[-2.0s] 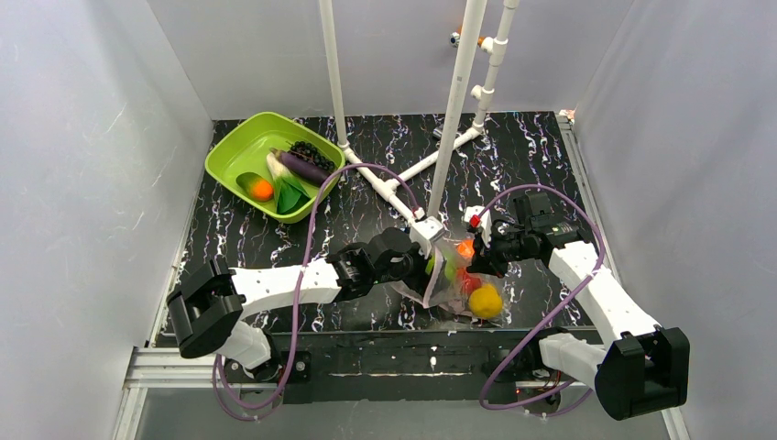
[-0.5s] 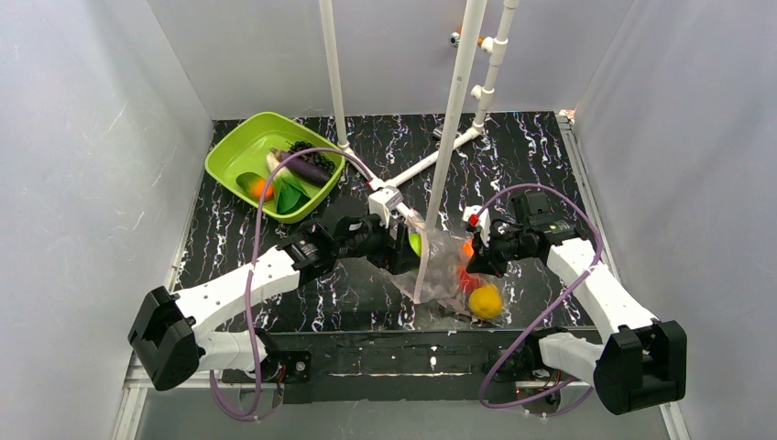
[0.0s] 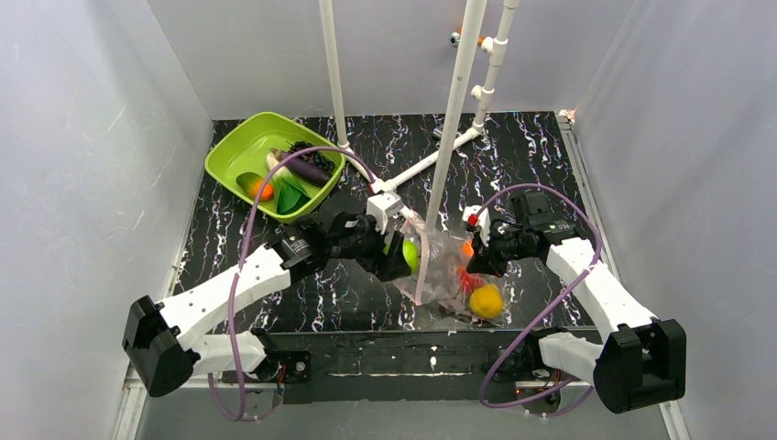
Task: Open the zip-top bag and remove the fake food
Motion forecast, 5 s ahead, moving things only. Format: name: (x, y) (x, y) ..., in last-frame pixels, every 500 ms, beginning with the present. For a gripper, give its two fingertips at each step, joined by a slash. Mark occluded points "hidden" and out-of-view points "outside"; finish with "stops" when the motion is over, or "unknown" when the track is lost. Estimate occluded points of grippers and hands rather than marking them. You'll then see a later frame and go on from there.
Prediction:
green apple: (404, 255) (386, 253) (374, 249) (358, 234) (341, 221) (324, 207) (308, 195) (296, 186) (292, 181) (286, 174) (276, 165)
robot's left gripper: (392, 256)/(411, 269) (373, 252)/(393, 268) (360, 246)/(382, 262) (341, 231)/(366, 245) (318, 220)/(346, 228) (303, 212)/(331, 214) (294, 206)/(321, 203) (292, 206)/(317, 200) (290, 200)/(314, 193) (286, 194)/(310, 186) (274, 187)/(296, 174)

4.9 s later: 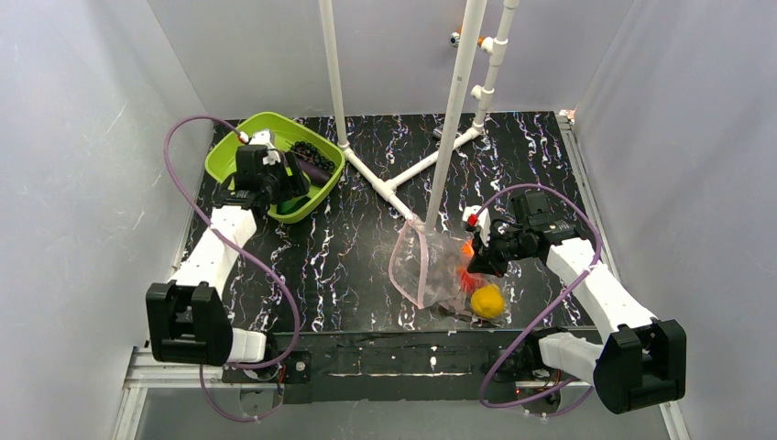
green apple: (280, 168) (257, 153) (243, 158) stops
robot's left gripper: (283, 191)/(306, 181) (263, 187)/(282, 171) (254, 182)/(280, 160) (267, 185)/(292, 163) (307, 201)/(330, 186) (338, 224)/(362, 216) (359, 234)/(382, 232) (380, 249)/(402, 251) (394, 252)/(415, 256) (401, 258)/(412, 259) (422, 273)/(432, 274)

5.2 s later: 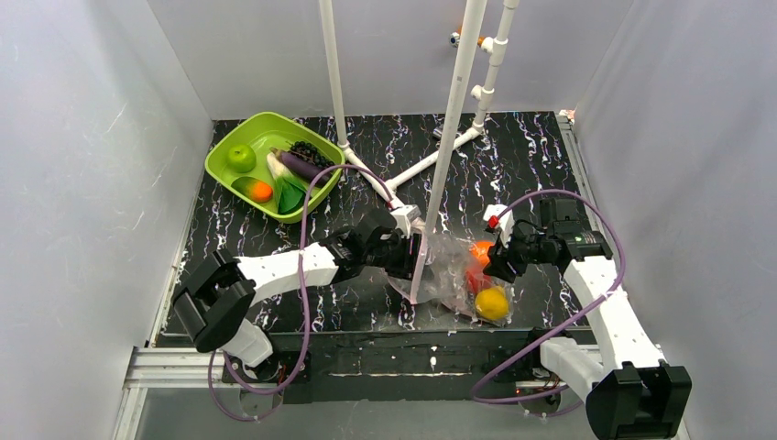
clear zip-top bag: (450, 276) (447, 275) (444, 275) (443, 275) (444, 275) (444, 276) (443, 276) (443, 276) (444, 275) (438, 265) (435, 262)
red pepper: (477, 278) (470, 280) (461, 284) (458, 286) (458, 287) (456, 289) (455, 291) (456, 291) (456, 288) (448, 279) (438, 272)
round orange fruit: (483, 254) (483, 258) (479, 262) (478, 265) hidden hidden hidden (480, 267) (480, 265) (468, 263) (455, 261)
yellow lemon: (492, 304) (489, 305) (487, 307) (484, 308) (485, 310) (485, 310) (482, 308) (481, 305) (481, 301) (473, 285) (466, 277)
robot's left gripper: (424, 275)/(435, 276) (426, 274)/(436, 273) (425, 282)/(439, 278) (426, 285)/(442, 279) (430, 286)/(445, 280) (433, 286)/(447, 278) (431, 289)/(447, 279) (429, 289)/(444, 280) (432, 286)/(443, 278) (429, 276)/(440, 267) (419, 281)/(437, 269)
robot's right gripper: (483, 270)/(490, 254) (488, 273)/(490, 271) (475, 282)/(476, 279) (468, 278)/(469, 276) (480, 291)/(478, 274) (468, 284)/(465, 277) (453, 280)/(451, 275) (469, 293)/(467, 268) (463, 294)/(463, 294) (445, 247)/(445, 247) (453, 285)/(454, 273)

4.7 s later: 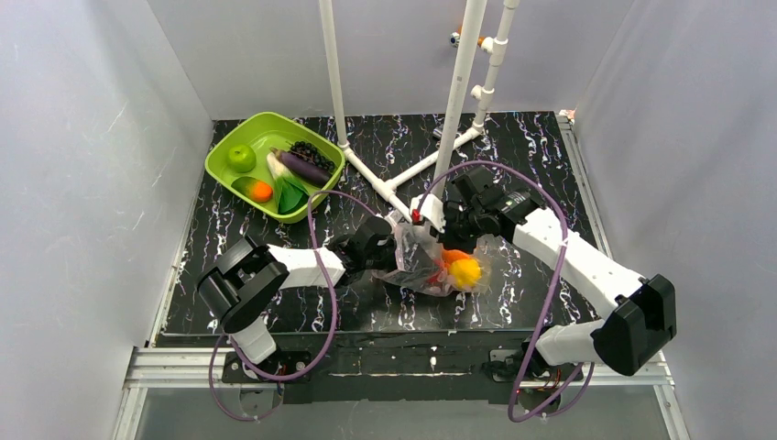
red pepper: (442, 272) (436, 271) (432, 269) (430, 265) (424, 266) (417, 268) (411, 270) (404, 267) (393, 262) (374, 252) (357, 249)
round orange fruit: (456, 263) (455, 260) hidden hidden hidden hidden (446, 254) stops
robot's left gripper: (429, 276)/(440, 267) (419, 281)/(437, 269) (417, 273)/(437, 262) (418, 265)/(437, 251) (421, 259)/(434, 247) (411, 269)/(426, 259) (403, 261)/(416, 255) (394, 258)/(408, 253) (383, 248)/(395, 243) (357, 241)/(371, 237) (342, 241)/(358, 239)
robot's right gripper: (445, 247)/(445, 247) (453, 285)/(454, 273) (451, 276)/(452, 272) (449, 275)/(449, 272) (449, 274)/(450, 271) (453, 275)/(454, 273) stops

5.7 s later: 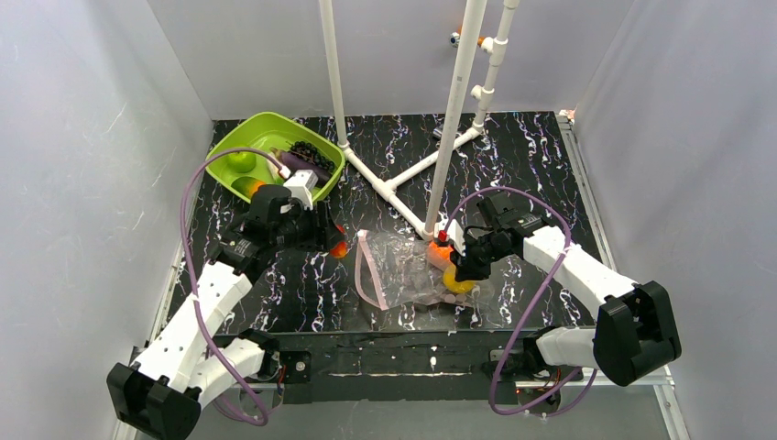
red pepper: (336, 246) (325, 233) (312, 221) (302, 209) (293, 198) (283, 187) (273, 181) (263, 175) (253, 169) hidden (251, 170)
robot's left gripper: (326, 235)/(343, 235) (312, 227)/(330, 226) (299, 214)/(317, 209) (291, 202)/(306, 195) (281, 193)/(295, 183) (269, 180)/(283, 169) (255, 178)/(269, 166) (247, 180)/(272, 159) (248, 179)/(273, 156) (288, 194)/(308, 173) (332, 217)/(354, 208)

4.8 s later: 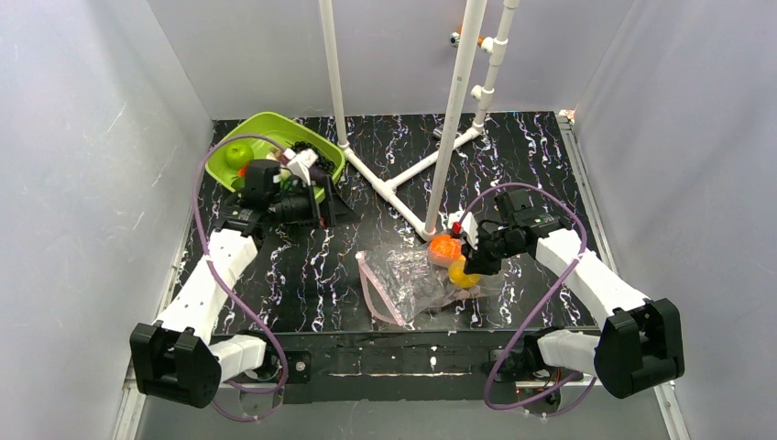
clear zip-top bag: (426, 280) (426, 280) (430, 282) (431, 285) (431, 287) (431, 290) (431, 290) (441, 286) (449, 279) (452, 270) (453, 269)
round orange fruit: (444, 250) (444, 250) (444, 249) (444, 249) (444, 250) (444, 250) (444, 250) (451, 248) (459, 246) (469, 246) (471, 246)
yellow lemon: (465, 272) (465, 272) (466, 271) (468, 270) (469, 268) (470, 267) (470, 267) (475, 267) (480, 269) (486, 272) (487, 272)
robot's left gripper: (339, 223)/(362, 216) (370, 255)/(392, 251) (376, 277)/(398, 272) (377, 284)/(399, 279) (382, 287)/(403, 282) (363, 283)/(382, 282) (368, 314)/(374, 312) (388, 307)/(393, 304) (395, 286)/(400, 284) (405, 273)/(410, 271) (408, 275)/(415, 272)
robot's right gripper: (464, 271)/(464, 268) (466, 270)/(466, 267) (466, 272)/(466, 269) (466, 273)/(466, 268) (466, 280)/(468, 266) (465, 280)/(467, 266) (465, 280)/(466, 266) (464, 280)/(466, 266) (464, 281)/(465, 267) (472, 254)/(478, 241) (472, 244)/(483, 236)

